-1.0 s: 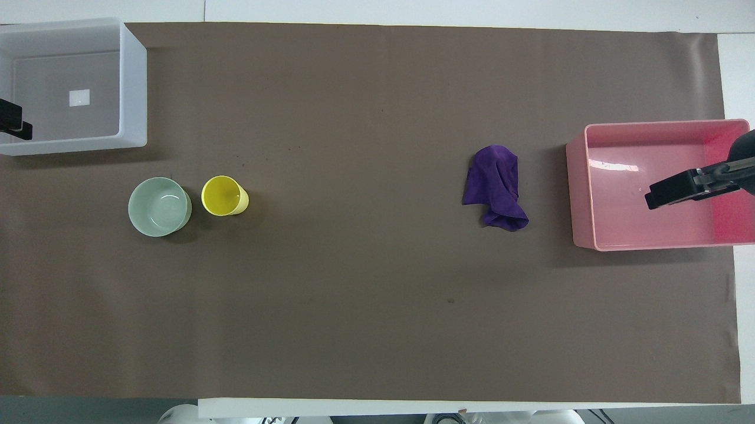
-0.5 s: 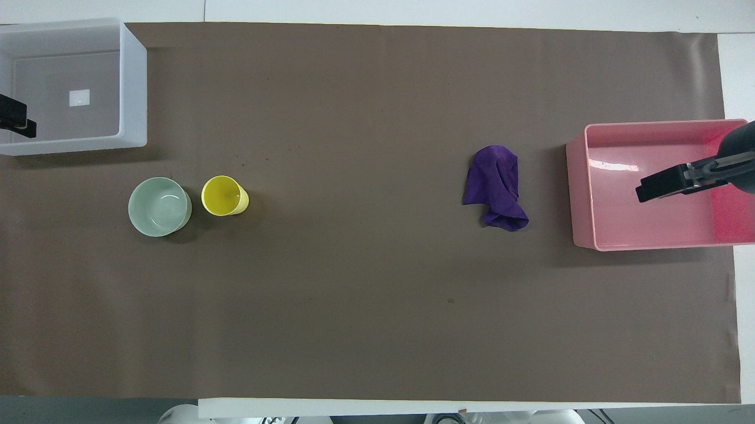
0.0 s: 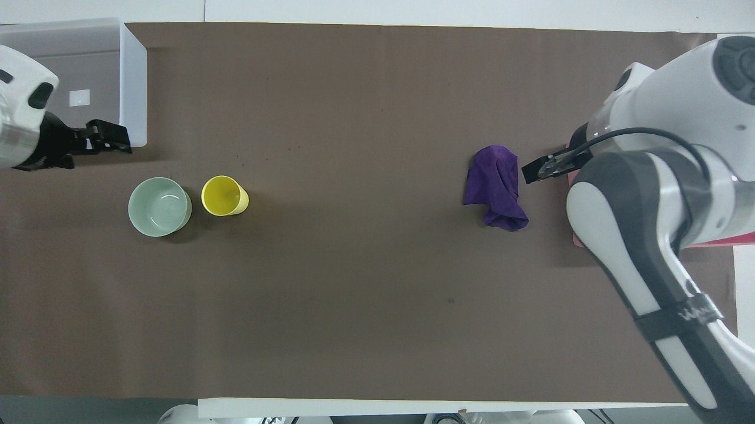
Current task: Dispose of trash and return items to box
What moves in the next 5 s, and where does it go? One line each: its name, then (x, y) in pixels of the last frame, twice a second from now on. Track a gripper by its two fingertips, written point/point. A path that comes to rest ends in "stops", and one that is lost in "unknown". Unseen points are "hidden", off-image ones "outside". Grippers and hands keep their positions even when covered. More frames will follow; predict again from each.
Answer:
pale green bowl: (159, 206) (159, 206) (159, 206) (159, 206) (127, 162) (66, 86) (76, 69) (84, 79) stops
purple cloth: (495, 187) (495, 187) (496, 185) (498, 174) (539, 167) (635, 177) (677, 195) (643, 202) (627, 203) stops
robot's left gripper: (123, 147)/(69, 160) (179, 180)/(134, 192) (154, 190)/(111, 200) (152, 198)/(131, 203) (102, 181)/(100, 181) (37, 105)/(36, 106) (53, 79)/(52, 80) (62, 92)/(61, 92) (72, 89)/(53, 97) (81, 86)/(36, 103) (218, 169)/(173, 176)
robot's right gripper: (579, 162)/(532, 177) (532, 168)/(493, 180) (509, 174)/(496, 179) (505, 168)/(501, 169) (531, 155)/(526, 156) (633, 159)/(628, 161) (700, 186)/(695, 187) (647, 191)/(643, 192) (653, 189)/(631, 194) (675, 180)/(631, 190) (669, 174)/(619, 183)

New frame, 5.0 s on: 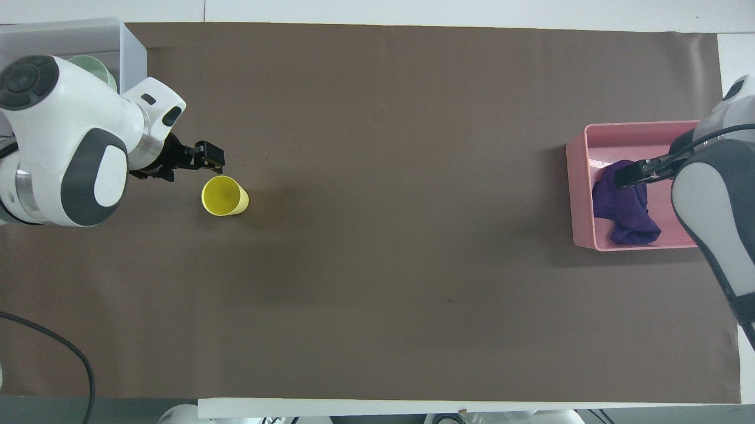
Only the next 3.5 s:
yellow cup: (224, 196) (223, 200) (219, 196) (134, 135) (52, 84) (69, 77) stops
robot's left gripper: (218, 169)/(173, 176) (215, 209)/(188, 214) (202, 198)/(200, 199) (96, 136)/(94, 137) (24, 87)/(22, 88) (45, 82)/(42, 83) (66, 66)/(38, 78) (59, 77)/(9, 94)
robot's right gripper: (669, 174)/(619, 183) (711, 180)/(654, 190) (724, 193)/(660, 203) (731, 194)/(665, 204) stops

